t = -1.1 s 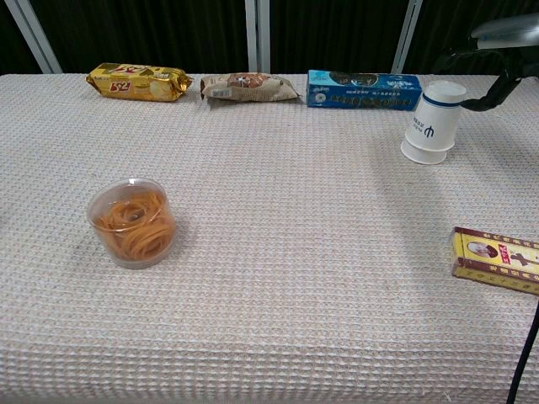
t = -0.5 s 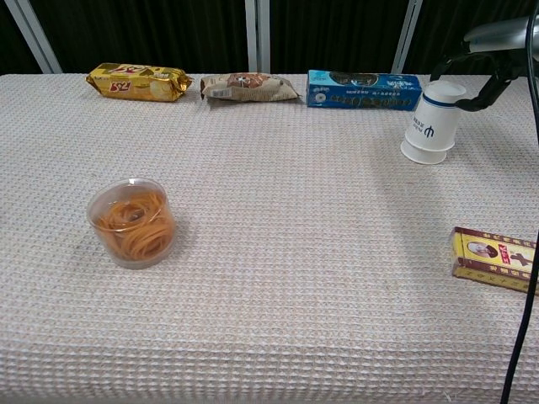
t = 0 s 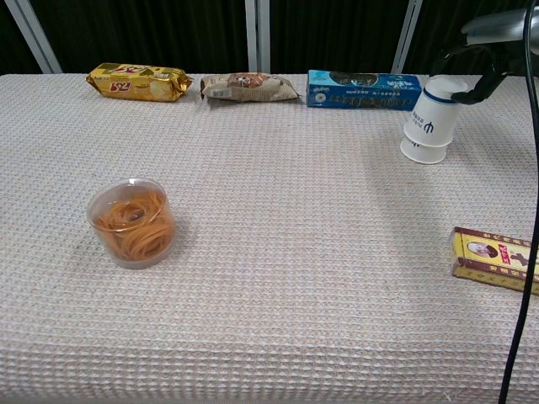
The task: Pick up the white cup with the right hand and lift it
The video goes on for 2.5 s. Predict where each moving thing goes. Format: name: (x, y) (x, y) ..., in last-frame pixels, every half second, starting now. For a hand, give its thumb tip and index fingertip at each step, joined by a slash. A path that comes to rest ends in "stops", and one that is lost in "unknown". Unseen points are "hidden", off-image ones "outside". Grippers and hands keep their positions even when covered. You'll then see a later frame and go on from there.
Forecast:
white paper cup: (435, 111) (426, 72) (392, 89) (384, 125) (383, 130) (383, 130)
five-fingered robot hand: (453, 97)/(430, 74) (449, 56)/(424, 29) (413, 75)/(390, 48) (400, 113)/(378, 84) (405, 120)/(376, 73) outside

